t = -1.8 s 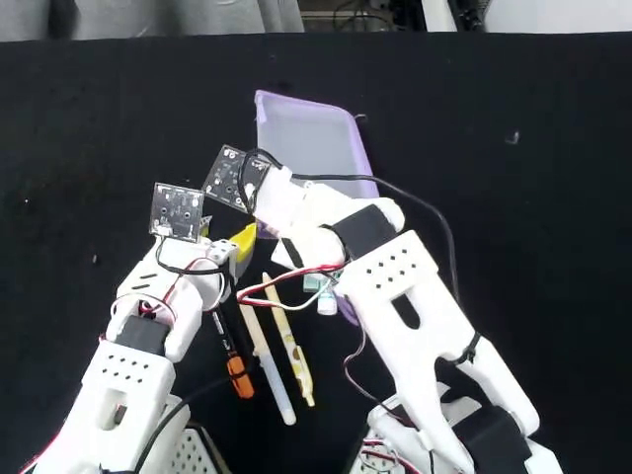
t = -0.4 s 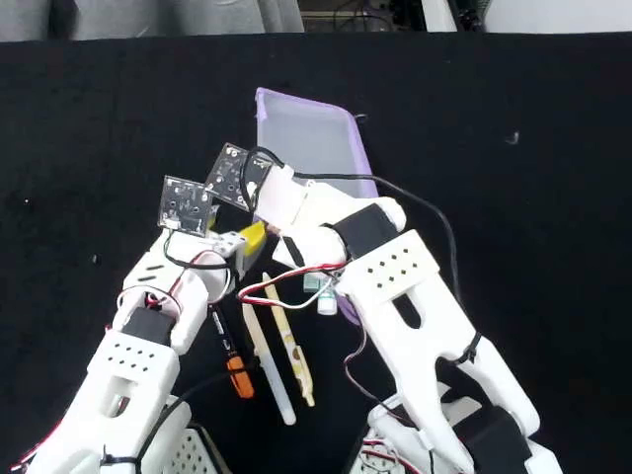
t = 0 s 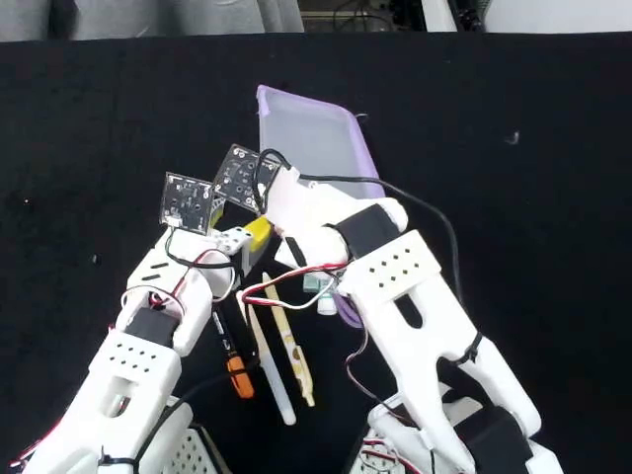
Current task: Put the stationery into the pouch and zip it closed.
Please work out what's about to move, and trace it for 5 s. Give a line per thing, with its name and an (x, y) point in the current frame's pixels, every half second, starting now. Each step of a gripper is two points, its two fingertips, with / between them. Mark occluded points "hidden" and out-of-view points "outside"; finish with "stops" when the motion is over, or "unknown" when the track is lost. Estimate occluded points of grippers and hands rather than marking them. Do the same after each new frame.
purple mesh zipper pouch: (318, 163) (315, 159) (310, 160) (295, 156) (280, 153) (266, 149) (280, 151) (288, 153) (290, 145) (290, 139) (268, 133)
left gripper: (223, 204)/(270, 217) (251, 208)/(266, 217) (247, 202)/(254, 206) (229, 198)/(237, 202) (212, 195)/(220, 197) (195, 191)/(202, 193) (195, 191)/(226, 196) (199, 190)/(243, 199) (209, 177)/(246, 187) (216, 166)/(242, 178) (206, 158)/(221, 166)
right gripper: (279, 235)/(285, 229) (279, 234)/(285, 228) (284, 230)/(290, 224) (307, 223)/(313, 217) (330, 215)/(336, 209) (353, 207)/(358, 201) (356, 209)/(367, 197) (357, 209)/(374, 193) (357, 209)/(375, 192) (357, 209)/(375, 192) (358, 207)/(382, 189)

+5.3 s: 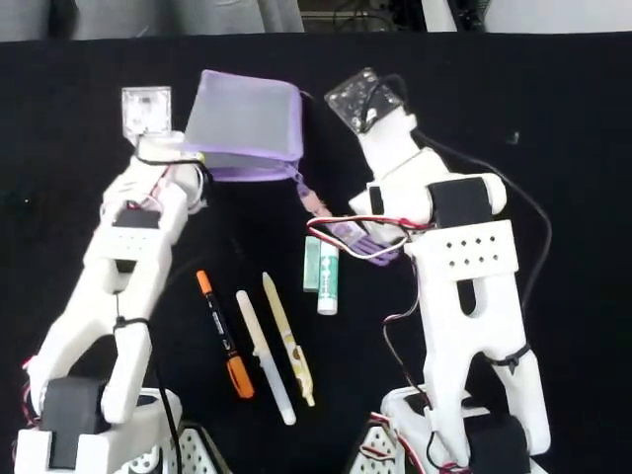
purple mesh zipper pouch: (246, 127) (189, 118) (176, 108) (179, 108) (186, 111) (224, 123) (238, 126) (243, 127) (242, 128) (242, 133) (236, 134)
green and white glue stick: (328, 276) (328, 276) (328, 276) (328, 277) (333, 266) (362, 205) (331, 146) (290, 95) (268, 81) (253, 96) (246, 116)
mint green eraser: (312, 264) (312, 264) (312, 264) (311, 264) (312, 253) (339, 187) (308, 126) (266, 75) (246, 62) (232, 78) (226, 101)
left gripper: (194, 150)/(202, 155) (140, 122)/(145, 130) (124, 118)/(128, 126) (131, 117)/(135, 125) (138, 119)/(142, 127) (174, 125)/(177, 133) (189, 128)/(192, 136) (197, 130)/(200, 138) (197, 131)/(200, 139) (196, 133)/(199, 141) (185, 131)/(189, 138)
right gripper: (359, 205)/(388, 187) (326, 222)/(368, 202) (307, 251)/(349, 235) (299, 267)/(340, 253) (305, 257)/(338, 244) (331, 198)/(370, 186) (297, 137)/(343, 125) (253, 87)/(305, 73) (231, 81)/(286, 60) (218, 96)/(270, 77) (222, 117)/(273, 92)

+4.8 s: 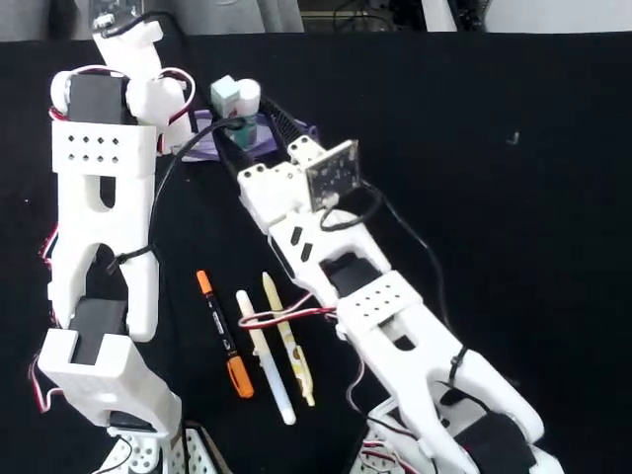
purple mesh zipper pouch: (243, 136) (226, 129) (208, 119) (190, 110) (172, 100) (191, 106) (210, 112) (229, 118) (236, 118) stops
green and white glue stick: (246, 116) hidden hidden hidden (185, 129) (199, 130) (214, 130) (229, 130) hidden hidden (229, 122)
mint green eraser: (226, 101) hidden hidden hidden (182, 125) hidden hidden hidden hidden hidden hidden
yellow patterned pen: (289, 341) (289, 341) (289, 341) (289, 341) (289, 341) (291, 270) (293, 199) (295, 128) (276, 126) (266, 121) (297, 109)
left gripper: (195, 133)/(197, 141) (172, 126)/(176, 134) (149, 121)/(153, 129) (127, 115)/(131, 123) (105, 110)/(109, 118) (129, 111)/(133, 118) (154, 112)/(157, 119) (179, 113)/(182, 120) (191, 113)/(194, 120) (195, 113)/(198, 120) (186, 112)/(189, 120)
right gripper: (212, 116)/(260, 97) (237, 118)/(293, 86) (244, 178)/(290, 152) (251, 238)/(287, 218) (259, 297)/(284, 283) (275, 226)/(299, 215) (291, 156)/(313, 146) (307, 85)/(328, 78) (298, 105)/(318, 96) (282, 104)/(300, 93) (312, 97)/(331, 85)

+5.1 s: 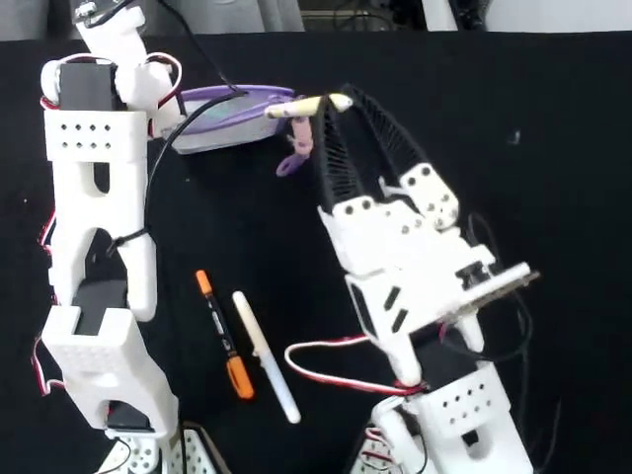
purple mesh zipper pouch: (234, 118) (234, 118) (234, 119) (235, 119) (210, 116) (184, 100) (179, 96) (179, 96) (179, 96) (179, 96) (186, 99)
green and white glue stick: (229, 122) (229, 122) (229, 118) (229, 118) (212, 129) (197, 128) stops
yellow patterned pen: (308, 107) (287, 93) (253, 107) (235, 115) (205, 126) (186, 126) (181, 126) (181, 125) (181, 124) (181, 124) (187, 126)
cream and pale blue pen: (266, 357) (266, 357) (266, 357) (266, 357) (266, 357) (266, 357) (264, 358) (262, 358) (271, 351) (299, 301) (308, 200)
left gripper: (184, 112)/(187, 119) (184, 112)/(187, 119) (184, 113)/(187, 120) (184, 113)/(187, 120) (153, 109)/(157, 117) (123, 100)/(127, 107) (116, 97)/(119, 105) (114, 96)/(118, 104) (114, 96)/(117, 104) (114, 96)/(117, 104) (124, 97)/(128, 104)
right gripper: (325, 97)/(345, 85) (301, 77)/(320, 66) (265, 96)/(280, 83) (242, 123)/(299, 89) (250, 209)/(302, 168) (228, 300)/(268, 266) (222, 317)/(251, 292) (220, 316)/(240, 301) (228, 309)/(241, 299) (261, 258)/(275, 249) (286, 149)/(304, 141)

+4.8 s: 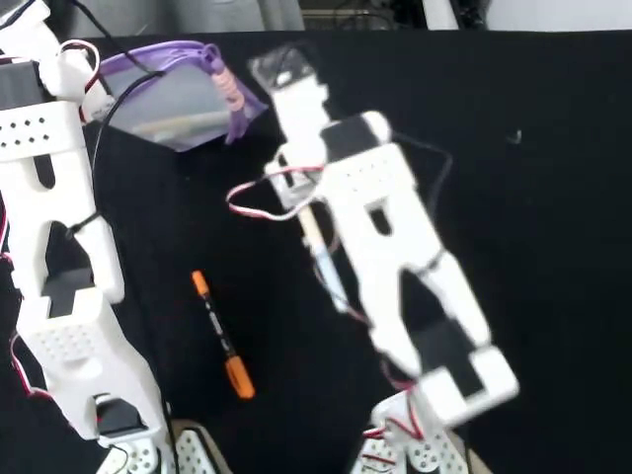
purple mesh zipper pouch: (179, 96) (196, 103) (222, 108) (229, 108) (210, 99) (190, 90) (163, 85) (164, 96) (153, 103) (137, 105) (137, 105)
green and white glue stick: (193, 126) (202, 131) hidden hidden hidden hidden (169, 117) (156, 131) (139, 141) (124, 143) (124, 143)
yellow patterned pen: (181, 124) (196, 127) (217, 131) (223, 131) (209, 125) (194, 119) (166, 115) (157, 125) (143, 132) (130, 132) (130, 132)
cream and pale blue pen: (316, 244) (295, 134) (293, 103) (275, 84) (232, 85) (189, 86) (134, 103) (141, 122) (137, 134) (126, 135) (126, 135)
left gripper: (114, 96)/(117, 104) (139, 98)/(143, 106) (172, 102)/(175, 110) (182, 103)/(185, 111) (159, 99)/(162, 107) (135, 94)/(139, 102) (110, 90)/(114, 98) (115, 91)/(119, 99) (104, 92)/(108, 100) (84, 93)/(88, 101) (84, 93)/(88, 101)
right gripper: (291, 196)/(306, 189) (278, 79)/(301, 69) (298, 65)/(323, 55) (307, 64)/(340, 49) (297, 82)/(349, 57) (287, 101)/(359, 64) (266, 146)/(345, 97) (239, 219)/(303, 175) (216, 285)/(265, 244) (201, 318)/(238, 285) (204, 309)/(226, 293)

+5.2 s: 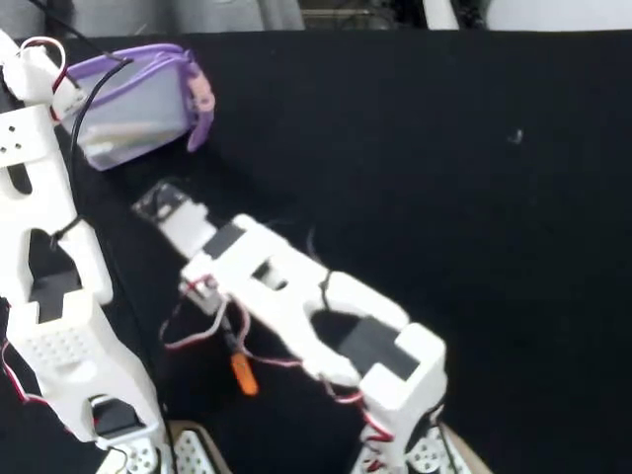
purple mesh zipper pouch: (137, 105) (141, 106) (141, 106) (141, 106) (141, 106) (157, 102) (185, 95) (195, 96) (200, 100) (209, 101) (219, 102)
green and white glue stick: (124, 143) (127, 142) (127, 142) (127, 142) (127, 142) (140, 137) (165, 128) (179, 128) (186, 132) (192, 133) (201, 134)
yellow patterned pen: (130, 132) (133, 132) (133, 132) (133, 132) (133, 132) (146, 129) (173, 123) (186, 125) (194, 129) (200, 131) (209, 132)
cream and pale blue pen: (126, 135) (129, 135) (129, 135) (129, 135) (129, 135) (144, 129) (172, 120) (185, 122) (192, 126) (198, 128) (207, 129)
orange and black marker: (228, 333) (223, 335) (224, 336) (224, 337) (227, 333) (246, 316) (296, 274) (316, 208) (269, 136) (254, 109) (254, 90)
left gripper: (84, 93)/(88, 101) (90, 94)/(94, 102) (90, 94)/(94, 102) (89, 94)/(93, 102) (89, 94)/(93, 102) (103, 90)/(107, 98) (130, 85)/(134, 93) (145, 85)/(149, 93) (153, 86)/(157, 94) (161, 86)/(165, 94) (171, 87)/(175, 95)
right gripper: (209, 303)/(223, 294) (226, 277)/(237, 270) (199, 303)/(213, 294) (199, 305)/(214, 296) (201, 297)/(217, 288) (217, 274)/(230, 265) (268, 234)/(282, 227) (297, 156)/(316, 151) (248, 73)/(273, 65) (249, 67)/(274, 56) (260, 64)/(287, 52)

